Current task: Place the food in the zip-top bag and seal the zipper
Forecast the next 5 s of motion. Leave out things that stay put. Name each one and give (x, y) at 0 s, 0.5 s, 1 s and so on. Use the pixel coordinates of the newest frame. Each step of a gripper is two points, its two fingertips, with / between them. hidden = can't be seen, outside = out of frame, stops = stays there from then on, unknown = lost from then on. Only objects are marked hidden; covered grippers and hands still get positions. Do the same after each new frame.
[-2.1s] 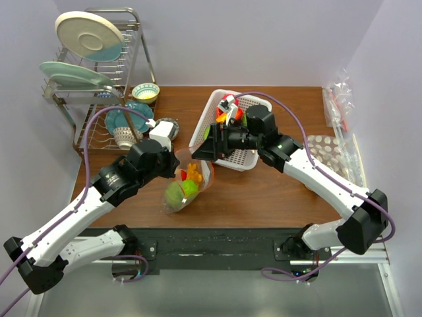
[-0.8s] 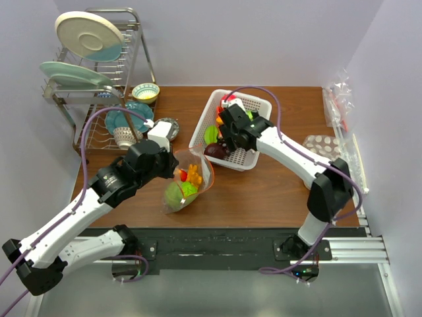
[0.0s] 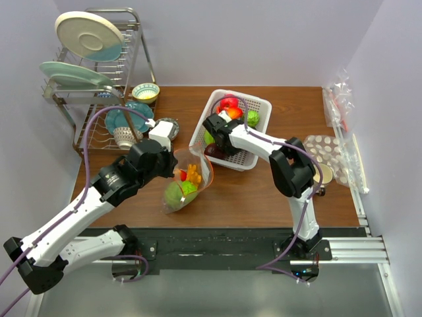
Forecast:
clear zip-top bag with orange zipper: (188, 180) (188, 180) (188, 180) (188, 180) (188, 180) (188, 180) (188, 180) (188, 180) (188, 180) (188, 180) (194, 171)
purple eggplant: hidden hidden hidden (229, 119) (219, 139) (207, 166) (204, 173) (202, 174) (202, 174) (203, 174) (195, 163)
bright green round fruit: (189, 189) (189, 189) (189, 189) (189, 189) (189, 189) (189, 189) (188, 191) (188, 192) (188, 192) (189, 192) (197, 194)
robot's right gripper: (243, 148)/(254, 138) (249, 144)/(253, 141) (250, 135)/(255, 132) (235, 126)/(240, 123) (227, 146)/(231, 142) (217, 170)/(220, 166) (197, 160)/(201, 158) (195, 156)/(208, 148) (211, 172)/(227, 165) (213, 173)/(218, 171) (208, 148)/(208, 148)

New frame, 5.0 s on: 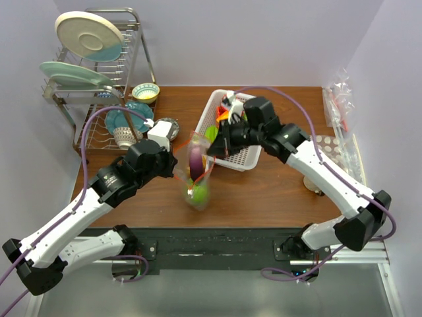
clear zip-top bag with orange zipper: (195, 171) (181, 168) (181, 176) (180, 175) (176, 175) (175, 175) (178, 177) (179, 177) (180, 175) (185, 176) (194, 181)
purple eggplant: (196, 163) (185, 164) (187, 179) (185, 178) (181, 180) (182, 179) (185, 179) (188, 180) (190, 179) (191, 179) (202, 177)
red-orange mango: (228, 116) (228, 116) (228, 116) (228, 116) (228, 116) (228, 116) (231, 114) (230, 125) (216, 159) (203, 166) (201, 171)
bright green round fruit: (198, 194) (171, 188) (174, 191) (173, 190) (171, 192) (171, 192) (175, 194) (177, 195) (178, 193) (181, 193) (197, 195)
robot's left gripper: (176, 160)/(176, 160) (172, 155)/(172, 155) (171, 163)/(171, 163) (169, 158)/(169, 158) (165, 156)/(165, 156) (163, 155)/(163, 155) (170, 155)/(170, 155) (173, 157)/(173, 157) (182, 154)/(182, 154) (188, 158)/(188, 158) (188, 159)/(188, 159)
robot's right gripper: (208, 152)/(208, 152) (208, 162)/(208, 162) (202, 157)/(220, 155) (228, 130)/(247, 135) (227, 120)/(243, 130) (223, 112)/(237, 123) (227, 109)/(237, 115) (225, 122)/(233, 124) (218, 160)/(222, 153) (196, 174)/(202, 168) (189, 166)/(198, 161)

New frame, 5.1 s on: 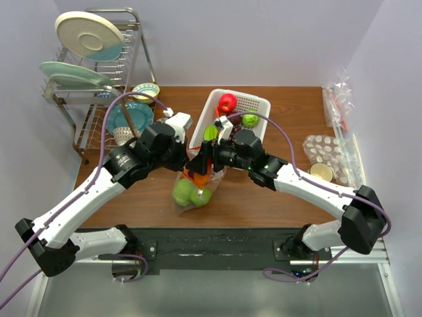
clear zip-top bag with orange zipper: (196, 182) (194, 182) (192, 181) (180, 178) (177, 177) (179, 177) (180, 177) (182, 176) (185, 176) (192, 176) (198, 178)
purple eggplant: (204, 177) (202, 181) (200, 182) (188, 183) (184, 181) (185, 182) (187, 182) (188, 181) (192, 180) (199, 180) (205, 180)
red-orange mango: (201, 172) (191, 173) (187, 171) (177, 168) (174, 167) (176, 166) (177, 167) (179, 167) (181, 167) (186, 168) (189, 171)
bunch of dark red grapes: (233, 139) (233, 139) (233, 139) (233, 139) (233, 139) (233, 137) (237, 129) (234, 128) (229, 152) (210, 176) (205, 172)
red apple: (228, 102) (228, 102) (228, 102) (228, 102) (228, 102) (226, 102) (233, 105) (236, 108) stops
bright green round fruit: (201, 195) (194, 199) (191, 199) (176, 196) (173, 195) (174, 195) (175, 195) (177, 194) (181, 194) (189, 194) (198, 195)
robot's left gripper: (188, 159)/(188, 159) (186, 160)/(186, 160) (179, 161)/(179, 161) (169, 155)/(169, 155) (171, 156)/(171, 156) (174, 157)/(174, 157) (178, 157)/(178, 157) (182, 156)/(182, 156) (187, 155)/(187, 155) (193, 155)/(193, 155) (194, 154)/(194, 154)
robot's right gripper: (186, 166)/(200, 160) (198, 161)/(215, 153) (220, 144)/(243, 139) (223, 132)/(246, 128) (227, 135)/(247, 131) (231, 139)/(242, 137) (237, 129)/(242, 128) (233, 128)/(238, 126) (227, 155)/(230, 152) (209, 175)/(211, 172) (202, 168)/(205, 167)

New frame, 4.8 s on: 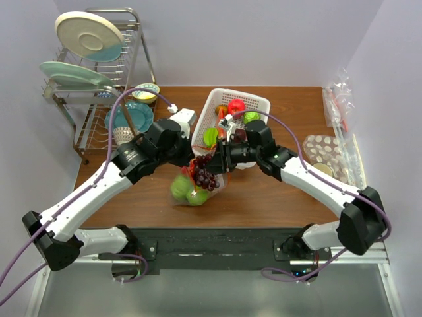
clear zip-top bag with orange zipper: (197, 178) (200, 178) (198, 179) (197, 180) (198, 180) (210, 181) (227, 181) (223, 179) stops
purple eggplant: (204, 180) (207, 179) (206, 182) (206, 184) (207, 184) (220, 184) (240, 185) (234, 184) (232, 181) stops
red-orange mango: (189, 170) (189, 172) (188, 173) (189, 174) (189, 174) hidden hidden hidden (241, 178) stops
bunch of dark red grapes: (204, 172) (205, 170) (202, 173) (202, 176) (202, 176) (208, 176) (216, 177) (215, 174) (214, 170) stops
bright green round fruit: (196, 195) (202, 194) (197, 196) (194, 197) (196, 197) (209, 200) (228, 204) (221, 199) (220, 197) stops
robot's left gripper: (194, 155)/(194, 155) (194, 154)/(194, 154) (194, 155)/(194, 155) (195, 157)/(195, 157) (195, 158)/(195, 158) (196, 159)/(196, 159) (216, 164)/(216, 164) (209, 157)/(227, 167) (186, 166)/(203, 179) (190, 182)/(201, 190) (198, 186)/(199, 186)
robot's right gripper: (203, 171)/(205, 170) (198, 160)/(210, 155) (227, 164)/(240, 158) (233, 184)/(245, 179) (226, 186)/(235, 183) (229, 182)/(229, 182) (226, 169)/(226, 169) (227, 169)/(227, 169) (228, 165)/(228, 165) stops

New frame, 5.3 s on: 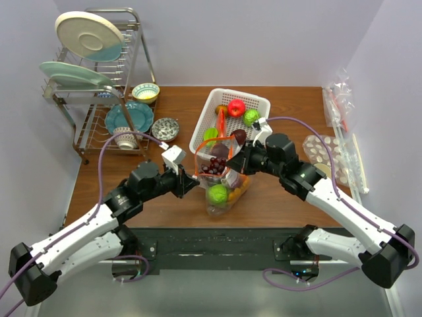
clear zip-top bag with orange zipper: (221, 176) (219, 178) (220, 178) (222, 178) (224, 177) (225, 177) (224, 177) (220, 179) (216, 183) stops
purple eggplant: (231, 181) (224, 184) (224, 184) (226, 184) (228, 184) (228, 184) (228, 183) (225, 183) (224, 184) stops
red-orange mango: (241, 178) (236, 184) (237, 185) (238, 185) (240, 184) (240, 184) (239, 185) (237, 186) hidden hidden hidden
bunch of dark red grapes: (214, 168) (214, 168) (215, 169) (216, 169) (220, 167) (221, 167) (220, 168) (217, 170) (215, 175) (216, 178) (216, 179)
robot's left gripper: (198, 180)/(198, 181) (198, 176)/(198, 177) (199, 178)/(199, 179) (199, 178)/(199, 179) (193, 172)/(202, 182) (194, 174)/(203, 184) (202, 175)/(202, 175) (201, 172)/(201, 172) (203, 177)/(203, 177) (205, 180)/(205, 180) (205, 180)/(205, 180)
robot's right gripper: (226, 163)/(227, 163) (230, 162)/(244, 158) (231, 148)/(248, 141) (238, 145)/(238, 145) (244, 146)/(244, 146) (244, 147)/(244, 147) (244, 147)/(246, 146) (235, 143)/(245, 134) (215, 171)/(216, 157) (206, 175)/(203, 161) (203, 180)/(200, 170)

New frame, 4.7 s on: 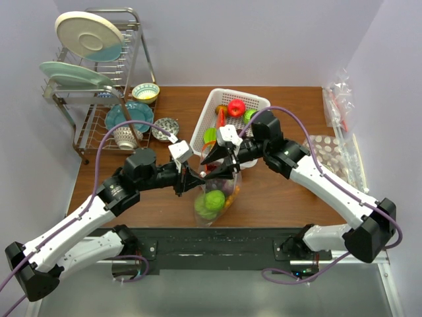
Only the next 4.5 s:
clear zip-top bag with orange zipper: (218, 185) (216, 186) (211, 190) (212, 190) (219, 188) (233, 193) (236, 200) (232, 204) (231, 207) (229, 206)
purple eggplant: (226, 186) (224, 188) (215, 195) (210, 196) (218, 195) (233, 202) (237, 207) (233, 210) stops
red-orange mango: hidden hidden hidden hidden (226, 207) (238, 215) (244, 218) (240, 222) (238, 224) (235, 222)
bunch of dark red grapes: (216, 178) (215, 180) (211, 183) (212, 184) (221, 185) (237, 193) (240, 199) (235, 202) (234, 202) (232, 201)
bright green round fruit: (215, 200) (213, 201) (196, 198) (187, 191) (196, 188) (212, 193) (215, 200) (209, 206) (207, 209) (206, 209)
robot's left gripper: (205, 180)/(205, 180) (204, 181)/(204, 181) (197, 175)/(197, 175) (189, 166)/(189, 166) (180, 162)/(180, 162) (165, 155)/(167, 155) (195, 154)/(209, 173) (198, 158)/(208, 182) (213, 174)/(215, 196) (214, 189)/(214, 189)
robot's right gripper: (204, 177)/(201, 165) (203, 178)/(201, 173) (199, 172)/(199, 172) (204, 169)/(204, 169) (217, 172)/(217, 171) (239, 183)/(239, 183) (233, 187)/(233, 187) (231, 191)/(231, 191) (229, 191)/(229, 191) (228, 191)/(228, 189)

